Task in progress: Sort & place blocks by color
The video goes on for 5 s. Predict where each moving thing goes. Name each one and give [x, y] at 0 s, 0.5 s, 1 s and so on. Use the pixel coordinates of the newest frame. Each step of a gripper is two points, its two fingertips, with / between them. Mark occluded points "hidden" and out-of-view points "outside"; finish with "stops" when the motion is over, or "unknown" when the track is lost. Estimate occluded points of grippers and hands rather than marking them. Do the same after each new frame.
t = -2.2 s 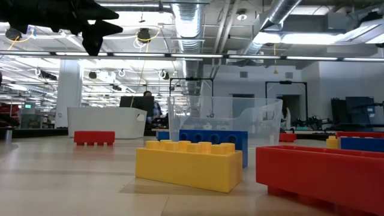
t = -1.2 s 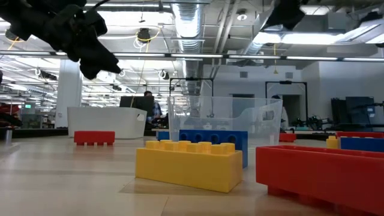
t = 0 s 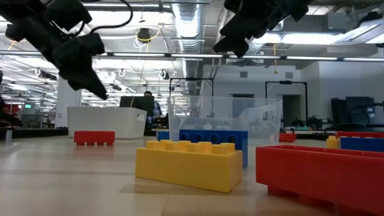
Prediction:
red toy brick: [94, 138] [94, 138] [100, 131] [105, 124] [131, 69] [153, 44] [178, 56] [195, 72] [198, 89] [194, 120] [192, 132]
robot's left gripper: [106, 98]/[105, 93] [103, 118]/[99, 111] [96, 137]/[92, 137] [96, 138]/[93, 139] [134, 63]/[134, 61] [148, 48]/[147, 46] [182, 67]/[181, 63] [198, 76]/[197, 71] [200, 86]/[199, 79] [197, 97]/[195, 86] [174, 30]/[168, 18]
robot's right gripper: [220, 34]/[214, 50] [221, 43]/[216, 58] [222, 46]/[216, 60] [221, 47]/[214, 60] [217, 59]/[215, 68] [220, 61]/[217, 69] [242, 36]/[237, 48] [245, 30]/[239, 43] [242, 9]/[234, 24] [239, 9]/[234, 25] [233, 18]/[232, 32]

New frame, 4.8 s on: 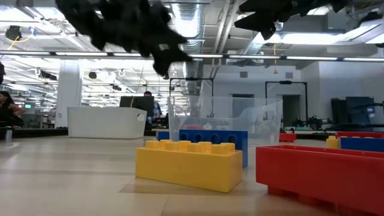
robot's left gripper: [192, 56]/[186, 41] [144, 21]/[138, 10] [132, 36]/[128, 27] [133, 40]/[130, 32] [130, 36]/[127, 27] [119, 35]/[114, 25] [121, 25]/[117, 16] [121, 16]/[117, 6] [120, 16]/[115, 5] [120, 21]/[115, 9] [120, 21]/[115, 9]
robot's right gripper: [238, 11]/[235, 27] [222, 28]/[223, 41] [203, 48]/[208, 56] [197, 41]/[203, 50] [198, 39]/[202, 47] [219, 69]/[223, 73] [247, 74]/[253, 78] [273, 98]/[284, 98] [272, 98]/[283, 99] [273, 98]/[281, 101] [296, 100]/[300, 104]

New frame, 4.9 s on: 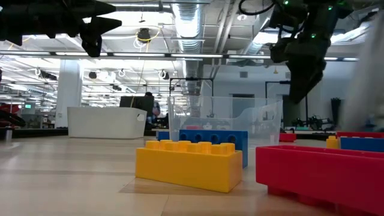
yellow toy brick: [346, 145] [346, 145] [346, 145] [346, 145] [346, 145] [346, 145] [346, 145] [346, 145] [336, 112] [289, 71] [232, 52]
robot's left gripper: [120, 21]/[115, 9] [121, 22]/[115, 10] [121, 20]/[116, 9] [121, 20]/[116, 9] [121, 21]/[117, 11] [121, 22]/[117, 11] [121, 22]/[117, 12] [121, 22]/[117, 12] [121, 22]/[117, 12] [121, 22]/[117, 12] [127, 35]/[123, 23]
robot's right gripper: [291, 100]/[295, 103] [312, 95]/[313, 101] [304, 64]/[307, 75] [332, 99]/[335, 108] [352, 108]/[353, 113] [349, 119]/[343, 123] [342, 147]/[340, 145] [333, 147]/[333, 147] [325, 120]/[324, 122] [281, 63]/[282, 70] [210, 25]/[211, 33]

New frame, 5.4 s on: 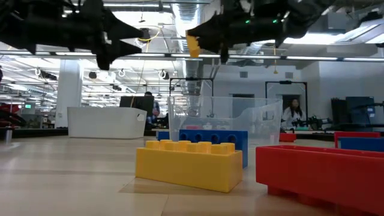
yellow toy brick: [193, 44] [169, 44] [164, 49] [158, 54] [147, 62] [125, 82] [121, 100] [122, 106] hidden hidden hidden
robot's left gripper: [142, 49]/[144, 35] [163, 60]/[165, 45] [167, 66]/[170, 53] [168, 61]/[169, 57] [149, 65]/[151, 62] [123, 90]/[126, 88] [120, 108]/[124, 106] [118, 116]/[122, 114] [120, 116]/[124, 114] [123, 113]/[131, 106] [133, 58]/[135, 48]
robot's right gripper: [188, 34]/[189, 41] [166, 34]/[167, 40] [161, 37]/[161, 43] [161, 35]/[161, 47] [168, 35]/[166, 50] [169, 37]/[168, 52] [168, 37]/[167, 52] stops

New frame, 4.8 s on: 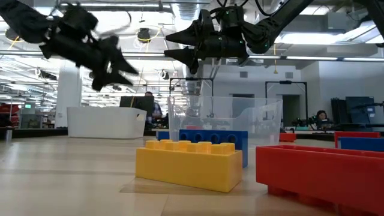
robot's left gripper: [133, 82]/[138, 73] [131, 36]/[130, 25] [122, 38]/[119, 27] [92, 37]/[86, 25] outside outside outside outside outside [20, 120]/outside [16, 92]/[22, 83]
robot's right gripper: [166, 36]/[165, 51] [165, 33]/[163, 49] [161, 23]/[158, 41] outside/[150, 18] outside/[149, 6] outside outside outside outside outside outside

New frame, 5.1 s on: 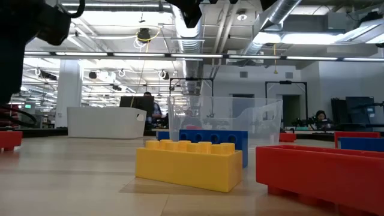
red toy brick: [4, 140] [4, 140] [4, 140] [7, 140] [92, 46] [114, 25] [130, 12] [137, 14] [143, 11] [145, 6] [148, 4]
robot's left gripper: [7, 101]/[15, 92] outside/[1, 105] outside outside [95, 58]/[95, 49] [123, 26]/[122, 17] [135, 17]/[133, 8] [143, 24]/[142, 16] [149, 18]/[148, 10] [152, 11]/[151, 2] [157, 9]/[156, 0]
robot's right gripper: outside outside outside outside outside/[151, 3] outside/[151, 10] outside/[150, 1] outside outside/[152, 10] stops

